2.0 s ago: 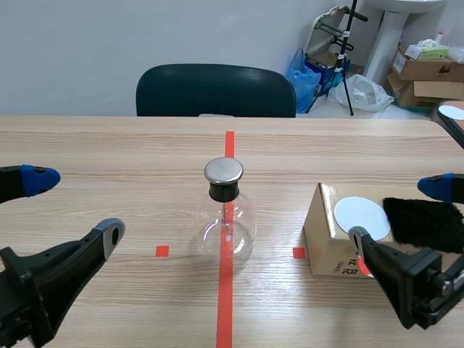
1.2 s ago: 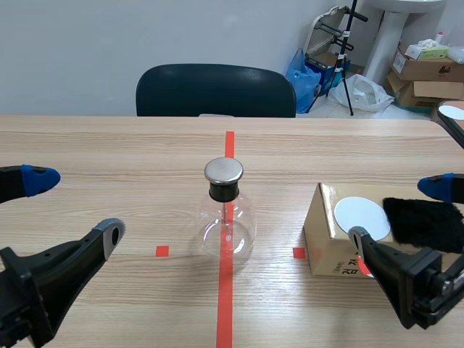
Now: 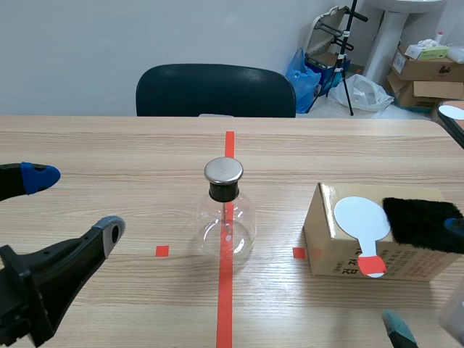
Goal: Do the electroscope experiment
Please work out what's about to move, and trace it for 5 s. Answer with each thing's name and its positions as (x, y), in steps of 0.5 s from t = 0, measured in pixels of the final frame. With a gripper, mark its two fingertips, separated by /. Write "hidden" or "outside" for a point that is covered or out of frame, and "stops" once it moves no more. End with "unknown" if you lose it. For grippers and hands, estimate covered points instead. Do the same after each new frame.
robot's right gripper: (388, 320)/(446, 238) (396, 334)/(442, 252) (377, 313)/(413, 246) (362, 294)/(395, 235) (352, 282)/(382, 224) (355, 279)/(381, 227) (368, 255)/(368, 255) stops

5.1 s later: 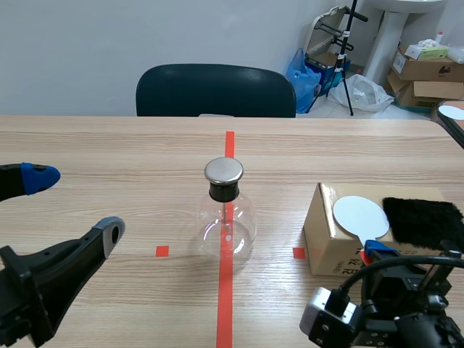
white round paddle with red-taped handle: (363, 227) (363, 227) (363, 227) (363, 226) (361, 211) (344, 165) (318, 161) (312, 167) stops
robot's left gripper: (63, 179)/(121, 221) (63, 179)/(121, 221) (63, 179)/(121, 221) (63, 179)/(121, 221) (63, 179)/(121, 221) (97, 208)/(97, 208) (143, 252)/(143, 252) (180, 244)/(180, 244) (183, 234)/(183, 234) stops
robot's right gripper: (367, 255)/(367, 255) (367, 255)/(367, 255) (367, 255)/(367, 255) (367, 255)/(367, 255) (369, 241)/(369, 240) (348, 183)/(348, 183) (318, 179)/(318, 178) (313, 191)/(313, 190) stops

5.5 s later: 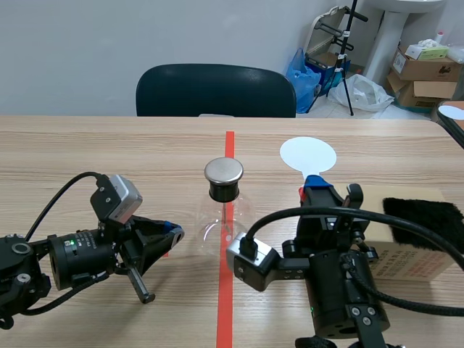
white round paddle with red-taped handle: (310, 165) (310, 165) (310, 165) (310, 165) (310, 165) (304, 165) (271, 168) (233, 176) (231, 173) (231, 173) (246, 171)
robot's right gripper: (311, 188)/(311, 188) (311, 188)/(311, 188) (311, 188)/(311, 188) (311, 188)/(311, 188) (311, 188)/(311, 188) (310, 187)/(310, 187) (277, 191)/(277, 190) (244, 197)/(244, 197) (242, 196)/(242, 196) (242, 196)/(242, 196) (250, 193)/(250, 193)

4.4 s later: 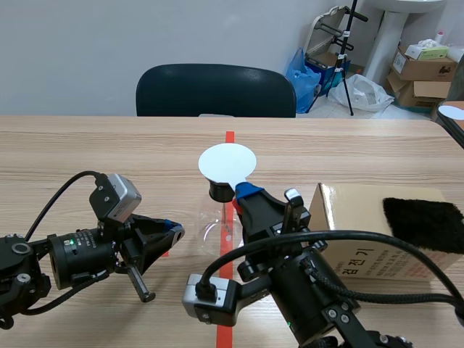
white round paddle with red-taped handle: (231, 173) (232, 173) (302, 159) (300, 159) (290, 161) (249, 170) (242, 171) (258, 167) (274, 163) (316, 159) (329, 159)
robot's right gripper: (242, 196)/(242, 196) (244, 196)/(244, 195) (306, 182)/(306, 181) (341, 182)/(341, 182) (284, 184)/(284, 184) (243, 196)/(243, 195) (243, 196)/(243, 195) (243, 196)/(243, 195) (272, 187)/(272, 186) (320, 181)/(321, 181) (329, 182)/(329, 181)

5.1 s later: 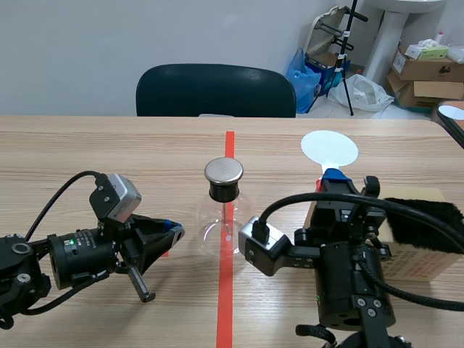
white round paddle with red-taped handle: (330, 159) (330, 159) (330, 159) (330, 159) (330, 159) (330, 159) (330, 159) (330, 159) (346, 163) (372, 175) (412, 196)
robot's left gripper: (184, 231)/(184, 231) (184, 231)/(184, 231) (184, 231)/(184, 231) (184, 231)/(184, 231) (184, 231)/(184, 231) (184, 231)/(184, 231) (184, 231)/(184, 231) (184, 231)/(184, 231) (184, 231)/(184, 231) (163, 221)/(163, 221) (81, 220)/(81, 220)
robot's right gripper: (329, 182)/(329, 181) (329, 182)/(329, 181) (329, 182)/(329, 181) (329, 182)/(329, 181) (329, 182)/(329, 181) (329, 182)/(329, 181) (329, 182)/(329, 181) (329, 182)/(329, 181) (336, 191)/(336, 190) (371, 207)/(371, 206) (425, 222)/(425, 221)

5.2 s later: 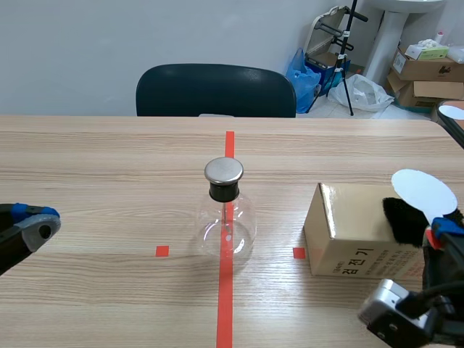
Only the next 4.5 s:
white round paddle with red-taped handle: (428, 204) (436, 222) (445, 240) (443, 251) (444, 252) (463, 247) (444, 240) (428, 242) (450, 241) (440, 238)
robot's left gripper: (57, 219)/(57, 219) (20, 222)/(20, 222) (26, 201)/(28, 314) (23, 196)/(24, 310) stops
robot's right gripper: (434, 231)/(435, 230) (440, 269)/(441, 268) (439, 272)/(439, 271) (442, 291)/(442, 291) (463, 288)/outside (443, 278)/(444, 277) (435, 272)/(436, 271) (454, 276)/(455, 276) (437, 275)/(438, 274) (425, 271)/(426, 270)

